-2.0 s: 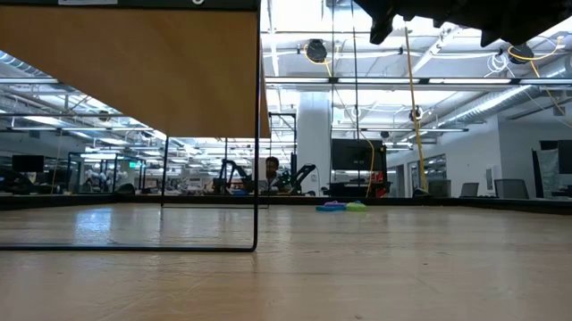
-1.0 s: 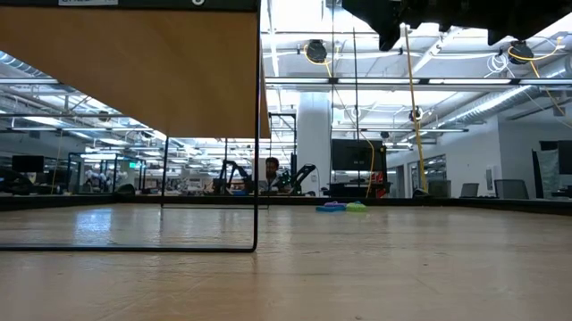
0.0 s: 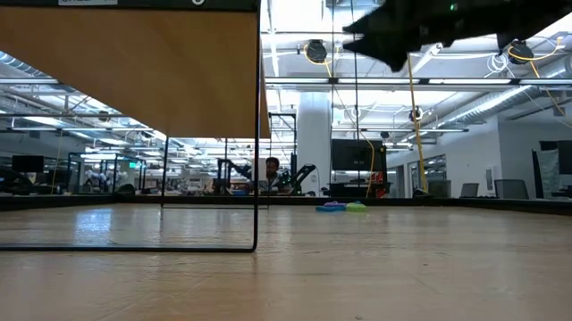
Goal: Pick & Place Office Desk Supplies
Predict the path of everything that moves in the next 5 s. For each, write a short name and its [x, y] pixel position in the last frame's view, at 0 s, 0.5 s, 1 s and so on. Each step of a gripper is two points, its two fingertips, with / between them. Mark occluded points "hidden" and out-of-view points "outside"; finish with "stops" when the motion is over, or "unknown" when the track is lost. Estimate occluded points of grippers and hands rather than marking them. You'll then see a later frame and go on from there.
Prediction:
teal and black scissors: [345, 203] [345, 203] [345, 203] [346, 203] [347, 203] [342, 162] [336, 112] [330, 62] [330, 29] [331, 10] [333, 6]
robot's left gripper: outside outside [204, 1]/outside [206, 5]/outside [206, 5]/outside [206, 5]/outside [207, 0]/outside outside outside [339, 6]/outside [340, 13]/outside
robot's right gripper: [344, 26]/[344, 43] [349, 142]/[357, 146] [348, 199]/[360, 204] [348, 203]/[358, 206] [358, 204]/[360, 205] [343, 189]/[343, 189] [324, 125]/[324, 125] [323, 53]/[323, 53] [320, 8]/[320, 8] outside outside

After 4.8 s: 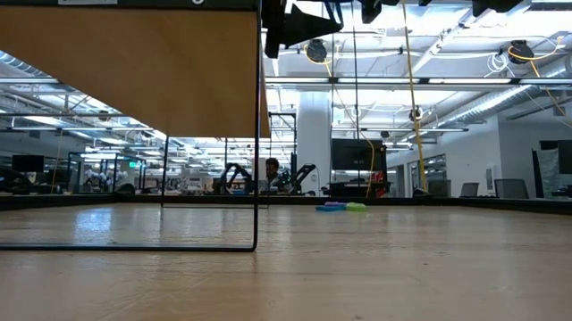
teal and black scissors: [333, 7] [333, 5] [334, 32] [336, 32] [331, 21] [332, 1] hidden [338, 4] [339, 4] [335, 8] [335, 8]
robot's left gripper: [340, 13]/outside [333, 11]/outside [332, 6]/outside [324, 13]/outside [326, 15]/outside [323, 13]/outside [331, 6]/outside [333, 4]/outside outside stops
robot's right gripper: outside outside [330, 20]/[330, 20] [333, 27]/[333, 27] [328, 3]/[328, 3] outside outside outside outside outside outside

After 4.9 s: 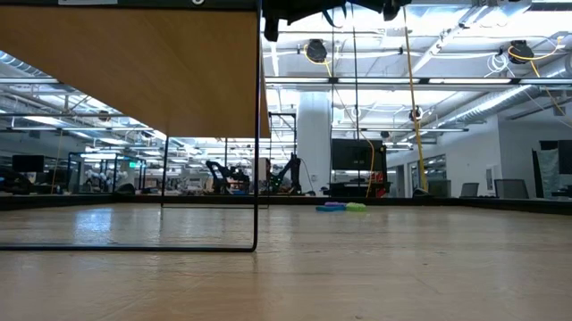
blue looped item: [331, 209] [331, 209] [331, 209] [331, 209] [331, 209] [331, 209] [331, 209] [331, 209] [330, 200] [323, 155] [323, 70]
robot's left gripper: outside outside [229, 32]/[229, 32] [221, 48]/[230, 35] [217, 25]/[228, 1] [187, 6]/outside [183, 16]/outside [183, 22]/outside [183, 22]/outside [184, 25]/outside [210, 14]/outside
robot's right gripper: outside outside outside/[362, 4] outside/[361, 5] outside/[361, 6] [346, 71]/[351, 78] [328, 183]/[333, 184] [329, 217]/[333, 216] [333, 219]/[334, 219] [313, 143]/[313, 143] [316, 45]/[316, 45]

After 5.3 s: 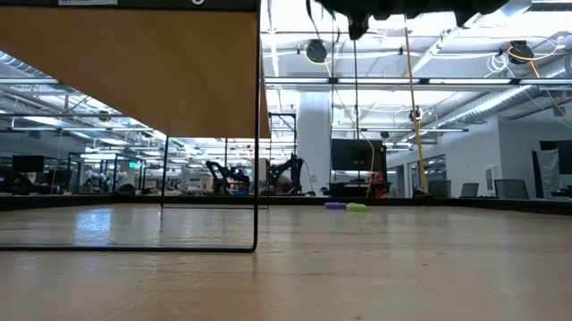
blue looped item: [323, 20] [322, 7] [325, 4] [326, 5] [327, 4] hidden hidden hidden hidden hidden hidden
robot's left gripper: outside outside [336, 3]/outside outside outside outside [240, 9]/[240, 8] [233, 13]/[234, 9] [228, 17]/outside [188, 10]/outside [176, 32]/[179, 8]
robot's right gripper: outside outside outside outside outside outside outside outside outside [348, 86]/[354, 91] [336, 182]/[344, 184]

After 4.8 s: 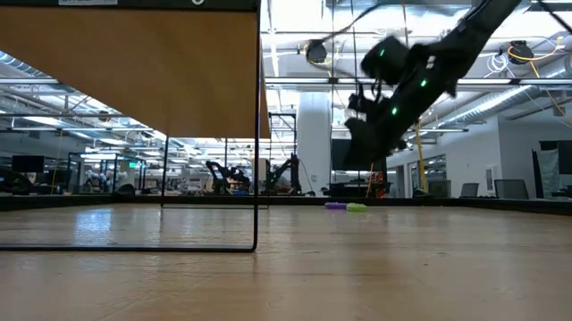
purple looped item: [335, 205] [334, 205] [336, 206] [323, 163] [307, 70] [325, 2] [327, 0] hidden hidden hidden hidden
robot's left gripper: [184, 21]/outside [176, 36]/[179, 12] [180, 44]/[184, 21] [180, 42]/[184, 17] [181, 37]/[184, 10] [184, 31]/[186, 1] outside outside outside outside outside
robot's right gripper: [345, 164]/[354, 164] [332, 205]/[339, 205] [340, 215]/[341, 215] [317, 163]/[317, 163] [303, 62]/[303, 62] outside outside outside outside outside outside

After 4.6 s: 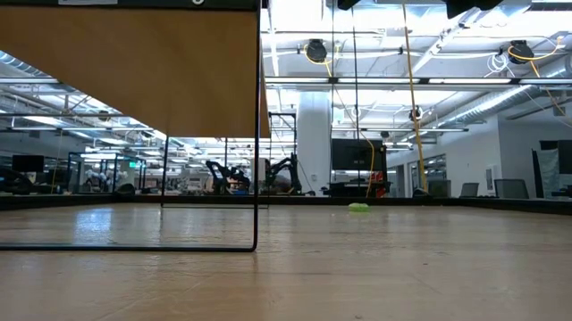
green looped item: [358, 208] [358, 208] [358, 208] [358, 208] [358, 208] [359, 208] [360, 207] [362, 207] [351, 163] [338, 108] [337, 21]
robot's right gripper: outside outside outside outside outside [348, 104]/[354, 110] [355, 199]/[368, 198] [358, 213]/[369, 213] [361, 212]/[362, 212] [332, 130]/[332, 131] [333, 18]/[332, 20]

